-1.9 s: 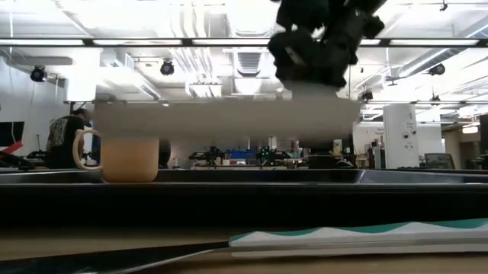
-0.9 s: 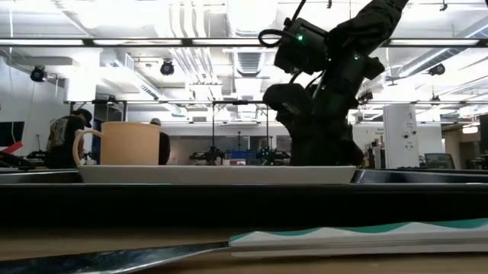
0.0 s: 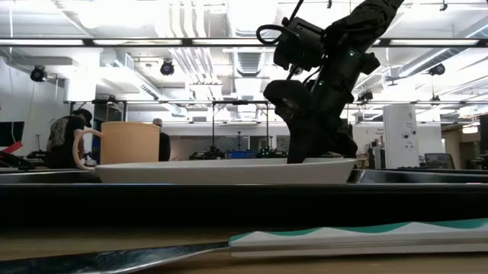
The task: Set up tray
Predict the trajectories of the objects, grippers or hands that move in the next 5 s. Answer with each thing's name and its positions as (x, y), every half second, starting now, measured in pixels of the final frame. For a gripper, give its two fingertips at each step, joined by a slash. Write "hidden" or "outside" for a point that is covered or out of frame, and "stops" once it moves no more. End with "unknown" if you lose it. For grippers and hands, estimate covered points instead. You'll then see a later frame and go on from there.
white rectangular plate: (226, 175) (206, 177) stops
robot's left gripper: outside outside outside (33, 34)/(33, 34) (9, 49)/outside outside outside outside outside outside (25, 52)/(25, 52)
robot's right gripper: (288, 173)/(289, 173) (280, 147)/(286, 152) (301, 25)/(304, 36) (331, 18)/(333, 30) (334, 29)/(338, 44) (336, 31)/(340, 46) (336, 31)/(340, 46) (337, 31)/(340, 45) (338, 29)/(341, 44) (334, 16)/(336, 32) (331, 19)/(334, 33)

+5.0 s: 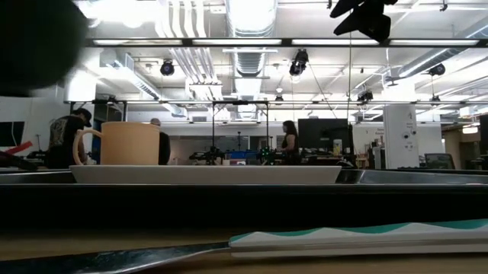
dark bowl: (21, 42) (156, 85) (216, 124) (216, 138) (219, 140) stops
robot's left gripper: (25, 52)/(25, 52) (183, 98)/(183, 98) (212, 119)/(212, 119) (203, 140)/(203, 140) (208, 127)/(209, 125) (159, 50)/(160, 48) (150, 35)/(151, 32) (148, 32)/(150, 29) stops
robot's right gripper: (331, 19)/(334, 33) (331, 19)/(333, 33) (331, 19)/(333, 33) (331, 19)/(333, 33) (331, 15)/(332, 30) (300, 49)/(306, 60) (253, 115)/(263, 121) (243, 129)/(258, 135) (252, 151)/(266, 156) (255, 154)/(268, 160) (258, 162)/(271, 170)

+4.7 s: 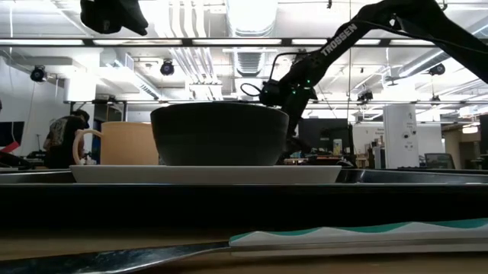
grey cloth napkin: hidden hidden hidden hidden hidden hidden (268, 123) (328, 83) (410, 48) (455, 36) (445, 59)
robot's left gripper: (147, 30)/(148, 27) (147, 30)/(148, 26) (148, 29)/(149, 26) (147, 28)/(148, 24) outside outside (163, 7)/(164, 3) stops
robot's right gripper: (259, 160)/(271, 167) (258, 162)/(271, 170) (261, 169)/(275, 177) (261, 171)/(275, 178) (261, 178)/(263, 179) (264, 151)/(264, 151) (274, 90)/(274, 90) (325, 14)/(325, 14) outside outside outside

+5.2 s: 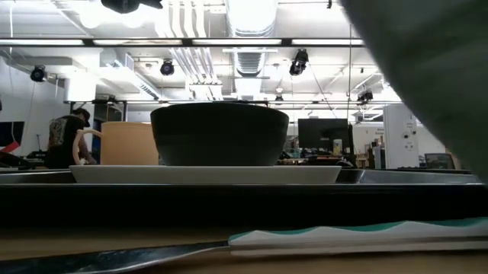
white rectangular plate: (206, 177) (206, 177) (206, 177) (206, 177) (206, 177) (206, 177) (206, 177) (206, 177) (206, 177) (204, 177) (192, 177)
grey cloth napkin: (441, 68) (418, 108) (399, 142) (395, 149) (391, 157) (390, 163) (391, 167) (393, 170) (393, 171) (391, 171) (386, 173)
robot's right gripper: outside (417, 43)/(417, 44) (381, 103)/(381, 104) (371, 144)/(371, 144) (352, 135)/(352, 140) (342, 118)/(342, 129) (348, 88)/(349, 102) (340, 87)/(340, 88) (371, 144)/(371, 144) (357, 172)/(357, 173) (323, 168)/(323, 168)

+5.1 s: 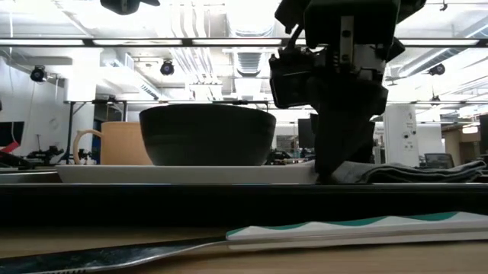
grey cloth napkin: (386, 174) (389, 174) (400, 179) stops
robot's left gripper: (159, 1)/outside (159, 0)/outside outside outside (164, 19)/(165, 17) stops
robot's right gripper: (319, 168)/(319, 168) (356, 163)/(356, 163) (384, 192)/(384, 192) (384, 186)/(384, 186) (300, 102)/(300, 103) (256, 120)/(263, 125) (260, 142)/(269, 142) (270, 161)/(284, 160) (274, 168)/(288, 167) (273, 178)/(287, 178) (281, 168)/(282, 168)

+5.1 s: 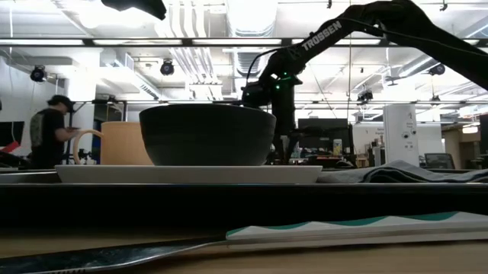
fork with white handle: hidden hidden hidden hidden hidden hidden (305, 114) (327, 83) (332, 127) (334, 166) (334, 177)
robot's right gripper: (283, 167)/(284, 167) (279, 167)/(287, 167) (279, 171)/(287, 171) (279, 173)/(287, 173) (283, 179)/(291, 179) (285, 178)/(285, 178) (298, 109)/(298, 109) (319, 86)/(320, 86) (329, 136)/(330, 136) (337, 176)/(338, 176) (332, 176)/(336, 176)

